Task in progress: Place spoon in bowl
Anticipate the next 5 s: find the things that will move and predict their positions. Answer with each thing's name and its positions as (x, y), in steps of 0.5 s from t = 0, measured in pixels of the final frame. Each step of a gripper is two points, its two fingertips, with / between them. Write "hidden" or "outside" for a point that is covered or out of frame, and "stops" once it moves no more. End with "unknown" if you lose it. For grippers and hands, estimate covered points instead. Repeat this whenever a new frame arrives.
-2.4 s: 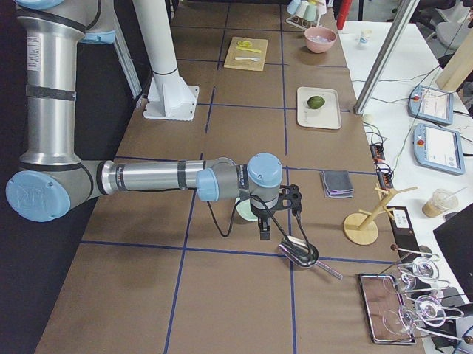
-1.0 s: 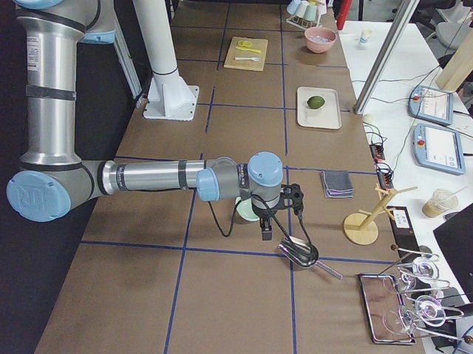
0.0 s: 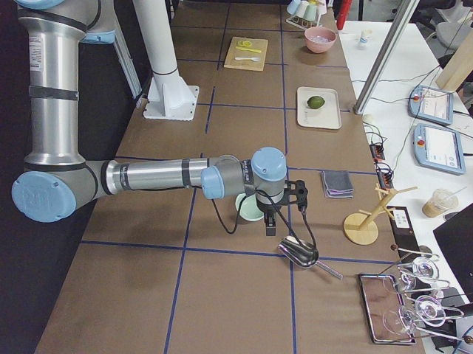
light green bowl: (251, 207) (251, 207) (251, 207) (251, 207) (253, 207) (254, 206) (259, 170) (264, 134) (265, 104) (252, 92) (251, 93)
robot's right gripper: (269, 206)/(270, 231) (258, 204)/(257, 227) (250, 213)/(250, 234) (250, 212)/(250, 233) (253, 212)/(252, 228) (254, 217)/(254, 218) (257, 198)/(257, 199) (267, 154)/(267, 155) (263, 113)/(262, 114) (248, 100)/(248, 101) (250, 102)/(249, 103)

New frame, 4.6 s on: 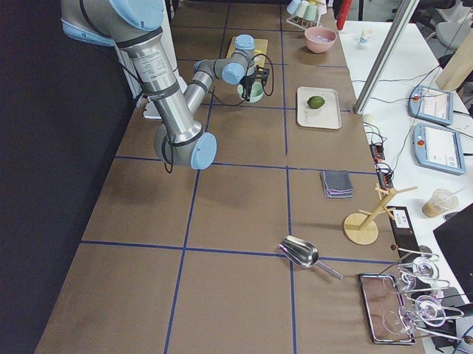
robot's left gripper: outside outside outside outside outside outside (263, 4)/(262, 10) (252, 27)/(252, 33) (249, 45)/(248, 52) (250, 51)/(249, 59) (249, 54)/(248, 61)
robot's right gripper: (248, 100)/(247, 101) (250, 102)/(249, 103) (250, 104)/(249, 105) (250, 101)/(249, 104) (252, 94)/(249, 106) (256, 89)/(252, 103) (268, 90)/(265, 105) (279, 115)/(280, 132) (279, 143)/(283, 162) (278, 152)/(282, 172) (279, 153)/(282, 172)

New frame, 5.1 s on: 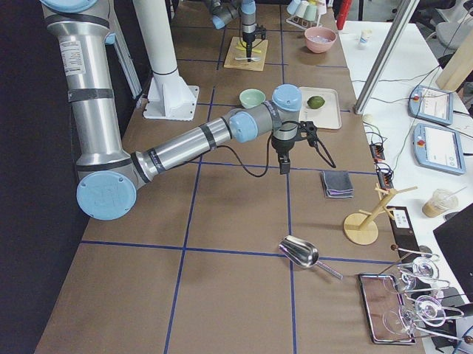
white plastic spoon: (248, 59) (248, 59) (248, 57) (247, 52) (246, 47) (245, 59) (244, 74) (246, 89) (247, 92) (247, 97) (247, 100)
robot's left gripper: (249, 55)/(248, 61) (249, 56)/(248, 61) (248, 58)/(248, 60) (246, 56)/(246, 57) (246, 46)/(246, 48) (245, 55)/(246, 57) (244, 81)/(244, 82) (247, 91)/(247, 92) (248, 92)/(248, 93) (247, 89)/(249, 95) (248, 85)/(250, 95)
robot's right gripper: (279, 153)/(283, 173) (279, 153)/(283, 172) (279, 153)/(283, 172) (280, 153)/(283, 173) (278, 157)/(282, 177) (269, 176)/(273, 198) (261, 192)/(265, 215) stops

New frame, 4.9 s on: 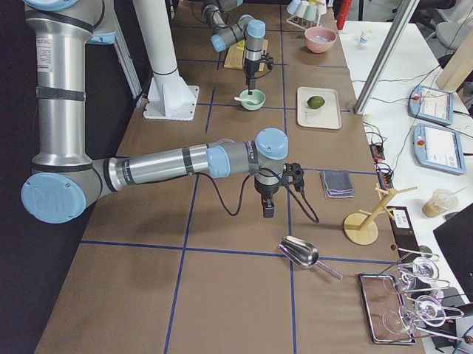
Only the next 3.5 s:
robot's left gripper: (247, 86)/(249, 95) (252, 81)/(255, 90) (261, 51)/(261, 59) (265, 26)/(263, 34) (264, 3)/(261, 9) outside stops
robot's right gripper: (263, 191)/(266, 214) (262, 192)/(266, 215) (258, 208)/(262, 233) (257, 224)/(260, 250) (260, 219)/(263, 245) stops

